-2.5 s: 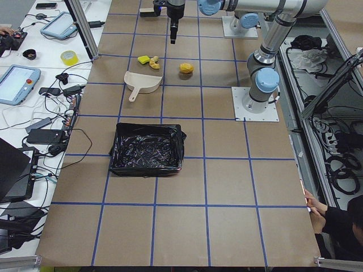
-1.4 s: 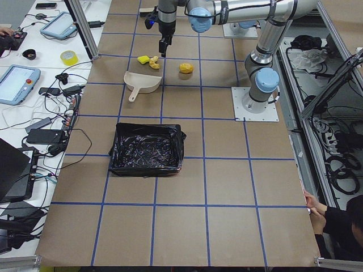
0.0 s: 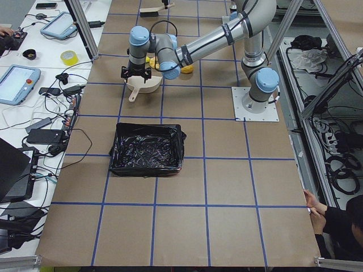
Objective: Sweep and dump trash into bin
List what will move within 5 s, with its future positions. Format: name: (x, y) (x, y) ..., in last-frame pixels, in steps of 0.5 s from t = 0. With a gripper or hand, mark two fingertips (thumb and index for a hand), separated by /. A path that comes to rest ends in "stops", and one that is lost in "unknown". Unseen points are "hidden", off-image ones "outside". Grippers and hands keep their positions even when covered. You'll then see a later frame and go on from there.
beige dustpan: (142, 84) (142, 84) (140, 84) (137, 84) (134, 84) (139, 84) (144, 83) stops
hand brush with black bristles: (153, 11) (153, 11) (153, 10) (152, 8) (151, 6) (154, 17) (157, 31) (154, 42) (152, 54) (150, 64) (149, 55)
yellow sponge: (143, 60) hidden hidden hidden hidden hidden hidden hidden hidden (134, 72) (136, 72)
hand on the right: (312, 208)/(309, 212) (316, 208)/(309, 210) (317, 208)/(309, 209) (316, 209)/(309, 210) (316, 210)/(310, 211) (316, 210)/(310, 211) (316, 210)/(310, 211) (317, 209)/(310, 212) (318, 209)/(310, 212) (318, 209)/(311, 212) (321, 209)/(311, 213)
robot's left gripper: (128, 82)/(144, 83) (127, 90)/(142, 91) (126, 93)/(142, 94) (128, 96)/(141, 96) (133, 97)/(139, 97) (136, 93)/(141, 93) (142, 95)/(148, 95) stops
robot's right gripper: (166, 10)/(163, 4) (168, 11)/(166, 6) (168, 11)/(166, 8) (167, 10)/(166, 8) (165, 6)/(165, 4) (168, 13)/(167, 11) (174, 36)/(175, 33) (177, 53)/(177, 51) (174, 68)/(174, 65) (170, 74)/(170, 72) (172, 62)/(172, 60)

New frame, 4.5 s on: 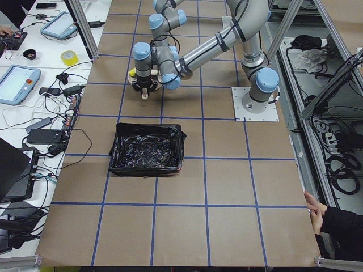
beige dustpan: (145, 83) (145, 83) (145, 83) (145, 83) (147, 83) (155, 84) (165, 85) (175, 85) (183, 84) stops
hand brush with black bristles: (150, 65) (149, 56) (147, 53) (142, 63) (145, 68) (149, 56) (152, 40) (160, 33) (177, 44) (181, 56) (184, 68)
yellow sponge: (134, 72) (136, 72) (137, 73) (137, 73) hidden hidden hidden hidden (176, 80) stops
round orange-yellow bread roll: hidden hidden hidden hidden hidden hidden hidden (186, 68) hidden hidden (180, 76)
robot's left gripper: (143, 95)/(149, 95) (143, 95)/(149, 95) (143, 95)/(149, 95) (143, 95)/(149, 95) (144, 96)/(150, 96) (146, 97)/(152, 97) (155, 100)/(161, 100) (173, 99)/(179, 99) (183, 97)/(188, 97) stops
robot's right gripper: (170, 75)/(170, 72) (172, 64)/(172, 61) (166, 53)/(165, 50) (160, 61)/(159, 58) (164, 68)/(164, 66) (162, 57)/(162, 55) (161, 36)/(161, 34) (176, 31)/(176, 28) (197, 47)/(198, 44) (210, 64)/(210, 62) (206, 72)/(206, 69)

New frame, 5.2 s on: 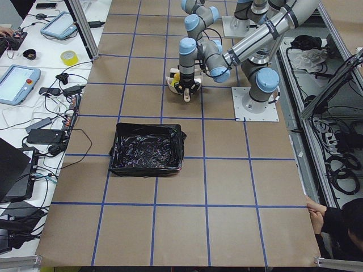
beige dustpan: (185, 85) (182, 85) (179, 85) (172, 87) (161, 92) (150, 96) (153, 114) (157, 132) (160, 150) (158, 147) (151, 135)
hand brush with black bristles: (185, 72) (176, 57) (166, 42) (160, 29) (155, 19) (151, 9) (152, 10) stops
yellow sponge: (176, 82) (174, 83) (172, 84) (166, 88) (155, 95) (145, 101) (147, 117) (149, 132) (151, 148) (148, 143) (147, 145)
curved croissant piece: hidden hidden hidden hidden hidden (159, 99) (160, 114) (160, 129) (161, 144) (158, 141) (157, 141)
round orange-yellow bread roll: (180, 76) (178, 77) (176, 78) (169, 81) (159, 85) (148, 89) (150, 105) (153, 121) (155, 137) (159, 135) (161, 134)
robot's left gripper: (184, 98)/(189, 98) (182, 99)/(188, 99) (181, 99)/(187, 98) (175, 98)/(181, 98) (169, 104)/(175, 102) (169, 118)/(174, 115) (177, 146)/(182, 142) (181, 167)/(187, 162) (170, 163)/(179, 161) (155, 149)/(164, 148) (150, 142)/(159, 142)
robot's right gripper: (205, 73)/(205, 71) (200, 72)/(200, 69) (189, 56)/(189, 53) (172, 25)/(172, 22) (166, 13)/(166, 11) (165, 11)/(165, 9) (166, 12)/(166, 9) (166, 13)/(166, 10) (163, 12)/(163, 6) outside outside

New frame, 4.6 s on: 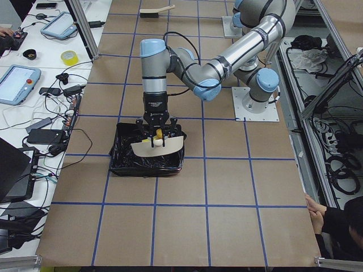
beige dustpan: (157, 146) (150, 133) (143, 119) (136, 106) (134, 88) (132, 70) (136, 76) (140, 80) (142, 82) (144, 83) (145, 83)
yellow sponge: (147, 142) (147, 146) (147, 151) (147, 156) stops
hand on the left: (306, 198)/(305, 193) (308, 196)/(306, 192) (309, 195)/(308, 190) (310, 193)/(309, 189) (309, 194)/(308, 190) (308, 195)/(307, 192) (308, 196)/(307, 192) (307, 196)/(306, 192) (306, 195)/(307, 190) (306, 195)/(307, 188) (305, 194)/(307, 186)
robot's left gripper: (154, 148)/(163, 147) (149, 140)/(158, 140) (142, 132)/(151, 132) (126, 111)/(134, 114) (122, 92)/(130, 94) (128, 89)/(134, 90) (132, 91)/(138, 92) (136, 94)/(142, 95) (138, 94)/(144, 95) (130, 81)/(146, 81) (134, 66)/(149, 61)

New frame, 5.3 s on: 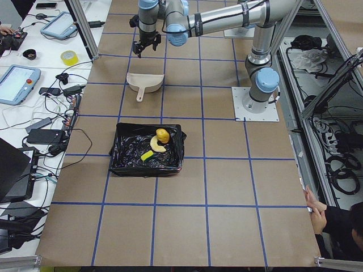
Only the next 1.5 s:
robot's left gripper: (140, 57)/(154, 51) (152, 50)/(162, 40) (158, 47)/(165, 36) (161, 48)/(167, 37)

